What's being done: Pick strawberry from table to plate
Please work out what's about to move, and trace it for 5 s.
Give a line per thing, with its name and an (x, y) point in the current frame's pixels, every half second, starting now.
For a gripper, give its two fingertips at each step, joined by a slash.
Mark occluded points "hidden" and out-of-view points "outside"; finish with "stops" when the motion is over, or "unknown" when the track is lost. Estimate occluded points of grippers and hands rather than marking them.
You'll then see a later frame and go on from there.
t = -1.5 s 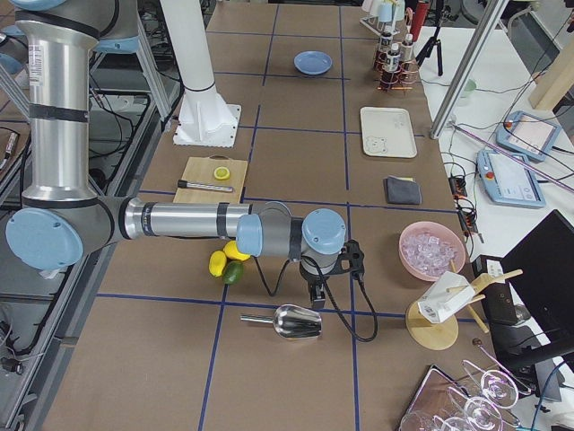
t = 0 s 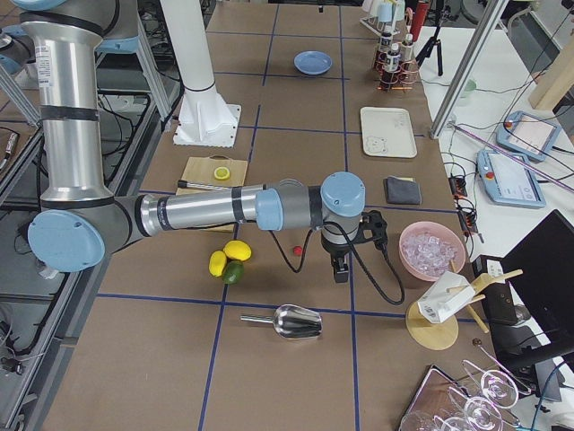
blue plate: (313, 63) (313, 63) (313, 63) (313, 63) (313, 60) (314, 58) (317, 67) (325, 89) (319, 107) (306, 121) (304, 124)
robot's left gripper: (321, 10)/(319, 16) (310, 33)/(310, 38) (310, 48)/(311, 53) (313, 54)/(313, 58) (313, 56)/(314, 58) (310, 54)/(310, 55) (318, 49)/(318, 49) (321, 76)/(321, 76) (305, 104)/(306, 104) (297, 113)/(297, 113) (294, 108)/(298, 111)
robot's right gripper: (333, 245)/(338, 276) (338, 240)/(343, 270) (341, 236)/(345, 267) (341, 236)/(345, 267) (341, 236)/(345, 266) (341, 235)/(345, 266) (341, 235)/(345, 265) (341, 227)/(344, 257) (335, 205)/(335, 232) (328, 205)/(327, 231) (321, 209)/(321, 235)

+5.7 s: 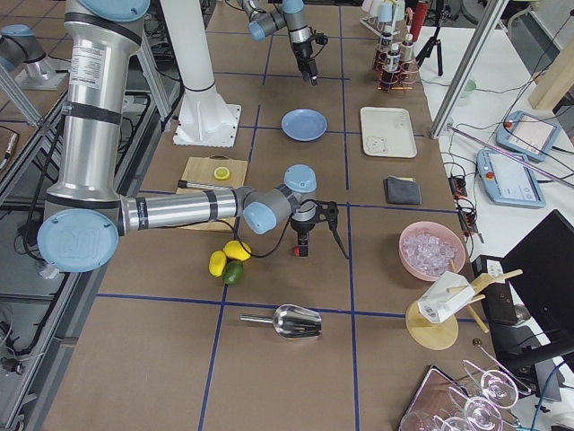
red strawberry: (297, 251) hidden hidden hidden hidden (298, 251) (303, 232) (305, 193) (308, 129) (305, 119) (304, 121)
robot's left gripper: (305, 84)/(312, 88) (307, 82)/(314, 86) (307, 82)/(315, 86) (307, 82)/(314, 85) (307, 81)/(314, 84) (307, 81)/(314, 84) (310, 78)/(317, 81) (324, 62)/(329, 68) (330, 52)/(332, 61) (336, 37)/(335, 47) (339, 30)/(336, 41)
robot's right gripper: (306, 229)/(306, 252) (302, 235)/(301, 258) (301, 236)/(301, 258) (302, 239)/(302, 258) (300, 243)/(300, 259) (300, 247)/(300, 255) (305, 219)/(306, 227) (320, 152)/(320, 159) (313, 117)/(313, 123) (305, 117)/(304, 122) (305, 121)/(305, 125)

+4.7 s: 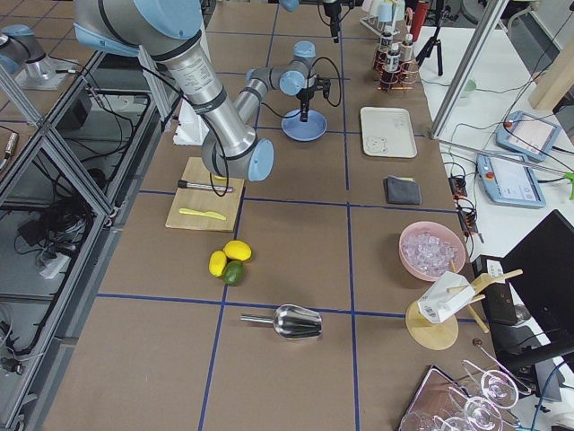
robot's left gripper: (337, 33)/(335, 44) (340, 27)/(338, 38) (345, 19)/(342, 30) (348, 13)/(344, 25) (352, 0)/(347, 13) outside/(340, 3) outside outside outside outside outside
robot's right gripper: (305, 118)/(304, 123) (306, 121)/(305, 126) (306, 123)/(305, 128) (306, 121)/(305, 129) (312, 108)/(311, 122) (325, 122)/(326, 136) (336, 162)/(342, 177) (328, 211)/(335, 233) (315, 260)/(321, 289) (318, 272)/(326, 303) (320, 271)/(326, 302)

